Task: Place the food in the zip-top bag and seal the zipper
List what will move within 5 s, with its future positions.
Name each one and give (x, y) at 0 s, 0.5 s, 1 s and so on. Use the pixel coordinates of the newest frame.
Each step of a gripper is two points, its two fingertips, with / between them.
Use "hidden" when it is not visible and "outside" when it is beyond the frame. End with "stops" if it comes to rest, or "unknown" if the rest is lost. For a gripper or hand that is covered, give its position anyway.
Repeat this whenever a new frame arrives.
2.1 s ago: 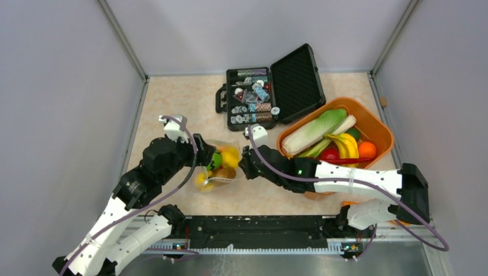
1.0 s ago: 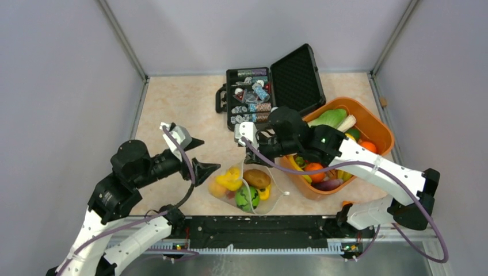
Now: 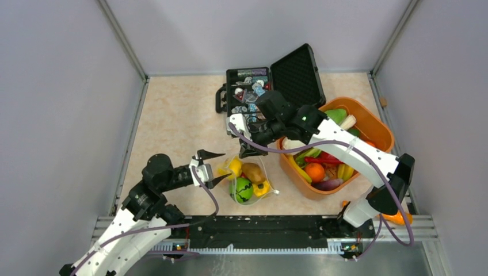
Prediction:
clear zip-top bag with toy food: (245, 180) (244, 175) (244, 170) (243, 169) (241, 168) stops
robot's left gripper: (226, 156)/(231, 173) (231, 168)/(231, 168) (226, 161)/(226, 161) (223, 158)/(223, 158) stops
robot's right gripper: (240, 157)/(240, 156) (239, 158)/(239, 157) (248, 164)/(251, 141) (267, 174)/(273, 150) (268, 173)/(273, 156) (267, 173)/(272, 159) (268, 169)/(271, 159) (267, 166)/(269, 161) (265, 168)/(268, 161) (263, 165)/(268, 153) (263, 162)/(263, 161)

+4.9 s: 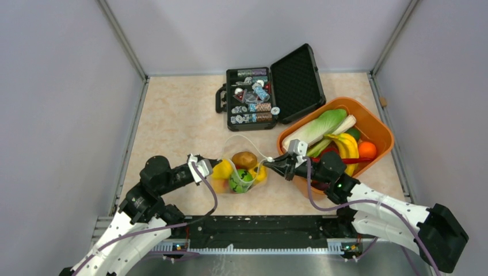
robot's left gripper: (222, 160)/(222, 160) (207, 145)/(221, 169) (236, 141)/(239, 171) (257, 152)/(255, 181) (254, 149)/(256, 172) (252, 159)/(252, 159) stops
robot's right gripper: (263, 162)/(263, 161) (261, 159)/(261, 159) (258, 160)/(258, 160) (258, 161)/(258, 161) (259, 162)/(259, 162) (259, 163)/(259, 163) (255, 165)/(257, 157) (252, 161)/(253, 155) (253, 160)/(254, 157) (252, 162)/(252, 161) (252, 163)/(253, 161)

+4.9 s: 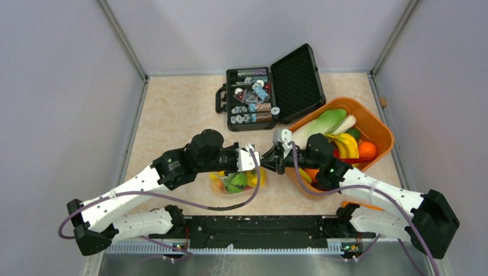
robot's left gripper: (251, 160)/(251, 160) (252, 160)/(252, 160) (251, 160)/(251, 160) (259, 155)/(260, 165) (261, 156)/(262, 165) (259, 158)/(259, 165) (259, 161)/(259, 161) (251, 159)/(251, 159) (256, 164)/(256, 164) (254, 163)/(254, 163) (247, 164)/(247, 164)

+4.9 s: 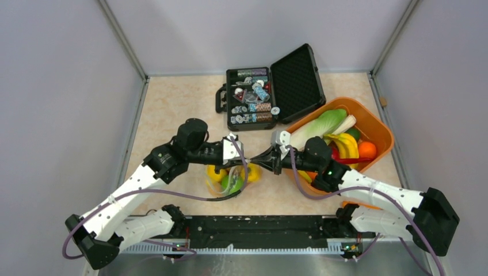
robot's right gripper: (250, 160)/(250, 160) (246, 163)/(247, 159) (246, 164)/(246, 163) (244, 162)/(245, 161) (242, 167)/(243, 162) (243, 165)/(244, 164) (241, 162)/(241, 162) (241, 166)/(241, 164) (242, 164)/(242, 164) (241, 163)/(241, 163) (241, 168)/(243, 160)

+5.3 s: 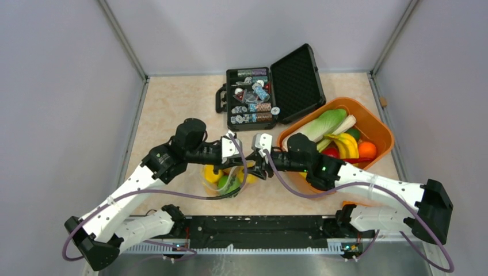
robot's left gripper: (245, 163)/(245, 163) (244, 163)/(244, 163) (235, 164)/(235, 164) (237, 165)/(237, 165) (242, 165)/(242, 165) (241, 164)/(241, 164) (232, 166)/(232, 166) (239, 167)/(239, 167) (239, 166)/(239, 166) (231, 168)/(231, 168) (232, 165)/(232, 171)

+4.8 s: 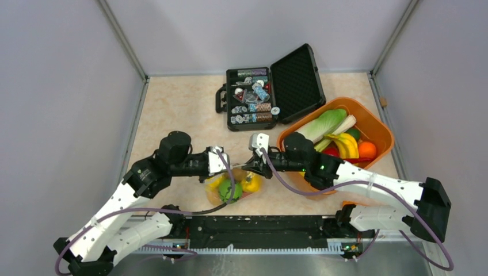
robot's left gripper: (229, 166)/(229, 170) (236, 166)/(236, 173) (233, 167)/(233, 169) (232, 167)/(232, 172) (231, 168)/(231, 168) (226, 167)/(226, 167) (221, 167)/(221, 167) (215, 169)/(215, 169) (229, 168)/(229, 168) (227, 167)/(227, 167) (225, 167)/(225, 167)
robot's right gripper: (242, 167)/(242, 167) (242, 167)/(242, 166) (242, 166)/(242, 165) (242, 165)/(242, 165) (242, 165)/(242, 164) (242, 165)/(242, 164) (243, 164)/(243, 164) (245, 165)/(245, 165) (241, 172)/(243, 159) (242, 172)/(245, 157) (230, 173)/(232, 155)

